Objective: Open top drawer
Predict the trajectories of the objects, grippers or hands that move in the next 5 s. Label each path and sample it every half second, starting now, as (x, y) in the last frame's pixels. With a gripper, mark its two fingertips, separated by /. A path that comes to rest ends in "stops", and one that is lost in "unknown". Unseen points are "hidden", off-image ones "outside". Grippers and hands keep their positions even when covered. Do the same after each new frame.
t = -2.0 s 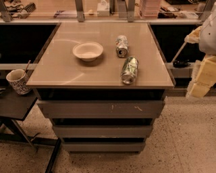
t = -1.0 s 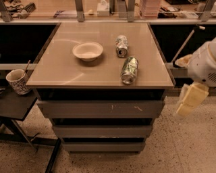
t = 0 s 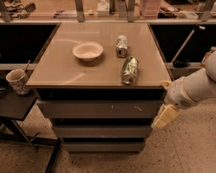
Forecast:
robot gripper: (153, 128)/(162, 83) (152, 141)/(160, 93) (148, 149)/(159, 103) (143, 149)/(157, 107) (140, 141)/(159, 102) (131, 139)/(152, 101) (124, 132)/(145, 97) (125, 132)/(146, 96) (129, 126)/(151, 91) (129, 119)/(147, 91) (128, 119)/(147, 91)

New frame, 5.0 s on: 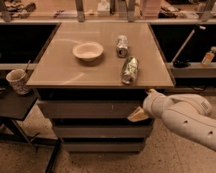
robot gripper: (128, 119)/(147, 91) (126, 119)/(145, 91) (125, 119)/(143, 91) (120, 119)/(138, 91) (120, 119)/(140, 91) (119, 120)/(138, 91) (117, 121)/(137, 91) (115, 122)/(136, 91) stops

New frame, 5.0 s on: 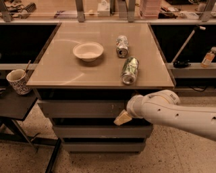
robot gripper: (115, 123)/(135, 91) (115, 122)/(136, 91) (116, 122)/(137, 91) (117, 121)/(137, 91) (118, 121)/(139, 90) (119, 118)/(137, 92) (123, 112)/(132, 100) (123, 114)/(131, 103) (122, 115)/(131, 104) (122, 117)/(131, 105) (122, 118)/(131, 105)

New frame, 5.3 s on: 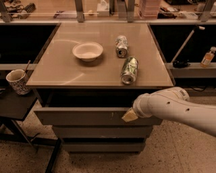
gray top drawer: (100, 108) (100, 108) (100, 109) (100, 110) (100, 111) (99, 112) (99, 114) (99, 114) (99, 114) (99, 115) (99, 116)
robot gripper: (123, 119)/(131, 105) (123, 120)/(131, 106) (123, 121)/(131, 106) (123, 123)/(131, 109) (123, 125)/(130, 111) (123, 128)/(130, 113) (123, 130)/(130, 116) (123, 130)/(130, 116) (123, 132)/(130, 117) (123, 134)/(131, 119) (124, 136)/(131, 121)

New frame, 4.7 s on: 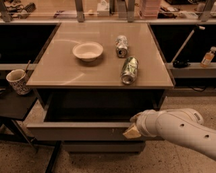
gray top drawer: (99, 115) (99, 116) (99, 117) (99, 118) (99, 119) (98, 120) (98, 120) (98, 122) (98, 122) stops
robot gripper: (124, 134)/(131, 120) (124, 136)/(131, 121) (124, 138)/(131, 123) (124, 139)/(131, 124) (124, 141)/(132, 125) (124, 143)/(132, 127) (125, 144)/(132, 128) (124, 147)/(132, 132) (124, 149)/(132, 133) (124, 150)/(132, 134) (125, 151)/(132, 135)

